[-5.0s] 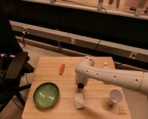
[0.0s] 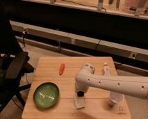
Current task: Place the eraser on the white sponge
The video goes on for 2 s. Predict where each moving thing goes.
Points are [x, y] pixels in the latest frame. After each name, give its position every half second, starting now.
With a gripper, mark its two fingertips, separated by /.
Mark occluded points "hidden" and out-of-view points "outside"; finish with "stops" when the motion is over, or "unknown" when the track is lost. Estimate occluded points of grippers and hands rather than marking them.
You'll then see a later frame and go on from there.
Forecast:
robot's right gripper: [81, 92]/[80, 92] [81, 92]/[80, 92] [81, 93]/[80, 93] [80, 93]/[79, 93] [83, 95]/[75, 95]

